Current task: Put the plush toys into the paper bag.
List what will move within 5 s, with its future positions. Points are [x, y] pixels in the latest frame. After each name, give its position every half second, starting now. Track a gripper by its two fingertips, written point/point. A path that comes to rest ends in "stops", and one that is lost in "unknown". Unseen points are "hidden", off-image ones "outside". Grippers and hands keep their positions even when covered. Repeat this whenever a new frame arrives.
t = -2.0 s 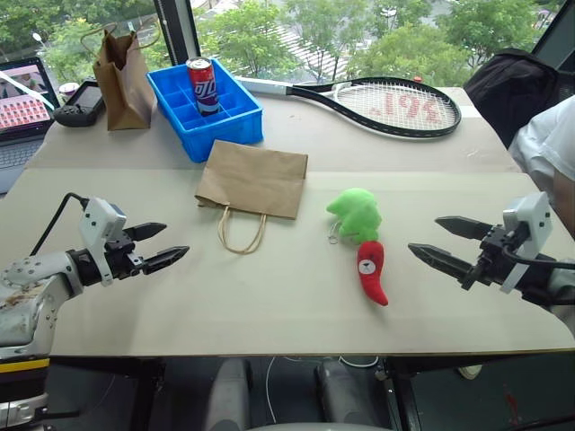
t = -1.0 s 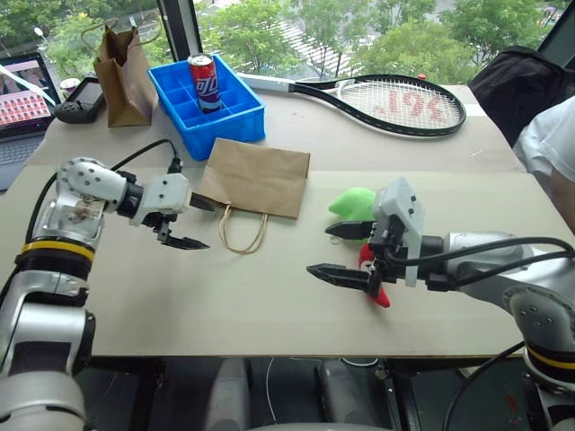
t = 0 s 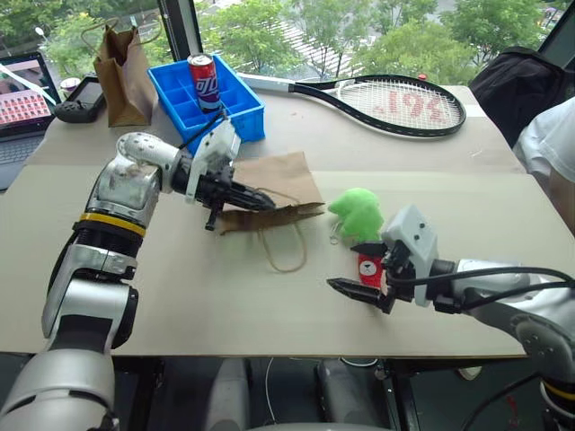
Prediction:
brown paper bag: [272, 195] [277, 212] [279, 218] [274, 201] [267, 185] [264, 191] [261, 192] [269, 192] [278, 198] [287, 204] [291, 207]
green plush toy: [356, 215] [356, 215] [356, 215] [355, 214] [352, 213] [351, 213] [352, 212] [371, 190] [365, 172] [304, 206] hidden
left gripper: [273, 204]/[276, 208] [295, 200]/[296, 204] [303, 173]/[304, 176] [287, 111]/[287, 114] [286, 84]/[286, 88] [290, 122]/[290, 126] [292, 140]/[292, 143] [301, 137]/[301, 140] [322, 137]/[322, 140] [344, 135]/[344, 138] [319, 176]/[319, 179]
right gripper: [350, 248]/[326, 281] [312, 240]/[306, 248] [284, 231]/[282, 235] [276, 230]/[273, 235] [300, 216]/[291, 224] [351, 185]/[327, 199] [372, 185]/[345, 199] [374, 182]/[361, 190] [362, 166]/[353, 175] [300, 196]/[293, 211] [344, 185]/[316, 215]

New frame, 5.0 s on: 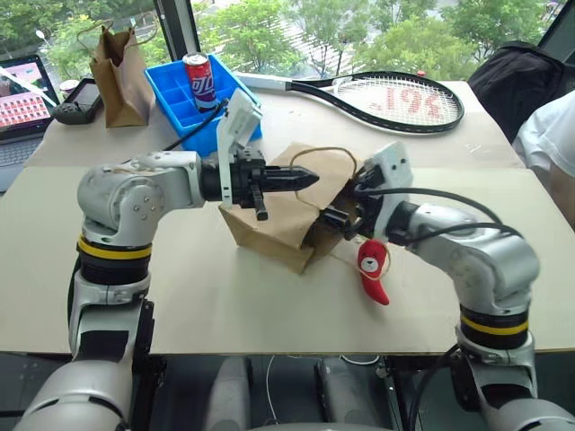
brown paper bag: [291, 207] [289, 205] [290, 204] [291, 204] [292, 204] [291, 206] [286, 206] [278, 203] [279, 204] [279, 204] [300, 192]
green plush toy: hidden [296, 221] [297, 220] [299, 219] [301, 217] [298, 218] [297, 219] hidden [299, 216] [299, 216] [304, 195]
red chili plush toy: [371, 265] [368, 263] [368, 252] [368, 238] [368, 224] [332, 225] [315, 213] [314, 212] [323, 218] [323, 218] [323, 182]
left gripper: [319, 176]/[319, 179] [315, 166]/[315, 170] [318, 162]/[318, 165] [321, 159]/[321, 162] [324, 155]/[324, 158] [333, 152]/[333, 155] [347, 154]/[347, 158] [345, 158]/[345, 161] [340, 157]/[340, 160] [337, 153]/[337, 155] [307, 115]/[307, 119]
right gripper: [344, 185]/[316, 215] [420, 263]/[391, 285] [410, 265]/[388, 282] [403, 258]/[389, 271] [396, 251]/[389, 260] [351, 244]/[345, 251] [318, 222]/[314, 228] [326, 216]/[316, 226] [360, 233]/[344, 246] [349, 252]/[343, 263] [367, 173]/[363, 179]

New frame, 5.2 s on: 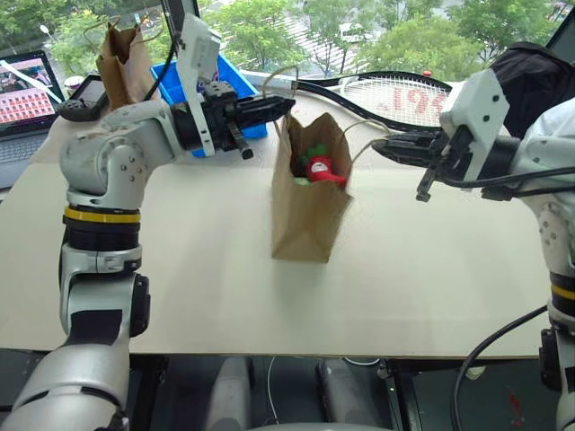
brown paper bag: [309, 188] [306, 198] [312, 206] [315, 212] [315, 213] [316, 213] [317, 212] [314, 212] [326, 226] [329, 239] [319, 251]
green plush toy: [305, 186] hidden hidden hidden [309, 214] [309, 214] hidden hidden hidden hidden hidden
red chili plush toy: [323, 168] hidden hidden hidden [329, 199] [329, 199] hidden hidden hidden hidden hidden
left gripper: [295, 101]/[295, 104] [287, 109]/[287, 112] [283, 123]/[283, 127] [269, 109]/[275, 120] [247, 117]/[257, 144] [252, 183]/[259, 218] [279, 194]/[296, 230] [291, 211]/[302, 233] [283, 214]/[288, 224] [271, 206]/[269, 219] [252, 181]/[244, 217]
right gripper: [374, 141]/[371, 145] [356, 158]/[352, 162] [339, 180]/[335, 184] [357, 157]/[346, 178] [417, 137]/[399, 172] [404, 198]/[395, 211] [320, 216]/[318, 219] [306, 216]/[305, 219] [406, 223]/[405, 225] [464, 227]/[462, 229] [457, 227]/[456, 230]

